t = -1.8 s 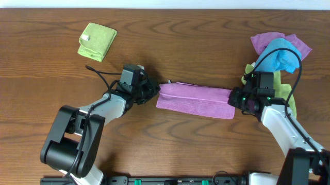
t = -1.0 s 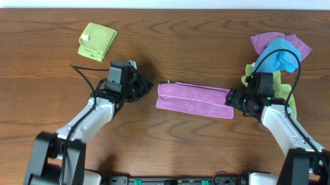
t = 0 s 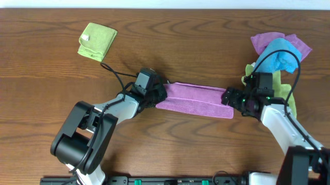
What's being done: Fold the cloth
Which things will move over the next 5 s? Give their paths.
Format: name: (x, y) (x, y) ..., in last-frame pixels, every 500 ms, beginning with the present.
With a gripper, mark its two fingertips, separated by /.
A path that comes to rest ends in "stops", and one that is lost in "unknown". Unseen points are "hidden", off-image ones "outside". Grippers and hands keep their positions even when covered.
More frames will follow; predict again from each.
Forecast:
purple cloth: (195, 100) (194, 99) (195, 96) (188, 90) (182, 90) (178, 90) (172, 92) stops
robot's left gripper: (165, 93)/(166, 93) (166, 93)/(166, 93) (166, 93)/(166, 93) (168, 90)/(168, 90) (168, 91)/(168, 91) (161, 90)/(161, 90) (151, 82)/(151, 81) (140, 88)/(148, 84) (137, 105)/(154, 92) (151, 113)/(168, 100) (163, 114)/(177, 99)
robot's right gripper: (222, 96)/(240, 105) (221, 97)/(228, 101) (226, 90)/(226, 90) (206, 78)/(206, 78) (177, 86)/(177, 86) (171, 84)/(171, 84) (154, 85)/(160, 85) (160, 81)/(170, 81) (206, 92)/(228, 91) (221, 123)/(244, 122) (221, 126)/(243, 126)

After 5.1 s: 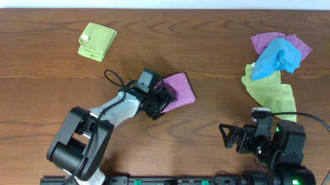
purple cloth: (174, 92) (148, 68) (122, 44) (96, 19) (93, 18) (89, 18) (93, 34) (94, 42) (92, 43) stops
robot's left gripper: (165, 112)/(176, 101) (169, 83)/(170, 82) (120, 25)/(120, 24) (97, 16)/(98, 16) (96, 4)/(97, 4) (94, 15)/(94, 15) (96, 40)/(97, 39) (94, 56)/(100, 53) (88, 61)/(106, 51) (74, 59)/(98, 48) (61, 74)/(89, 61)

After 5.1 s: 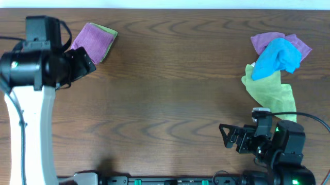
robot's left gripper: (59, 79)/(87, 65) (49, 102)/(81, 87) (71, 115)/(96, 104) (79, 131)/(103, 123) (82, 132)/(107, 128) (85, 135)/(109, 132) stops
robot's right gripper: (221, 126)/(243, 127) (221, 126)/(243, 127) (221, 126)/(243, 127) (221, 126)/(243, 127) (221, 126)/(243, 127) (221, 126)/(243, 127) (221, 126)/(243, 127) (221, 126)/(243, 127) (228, 119)/(254, 116) (230, 128)/(257, 126) (230, 129)/(256, 127)

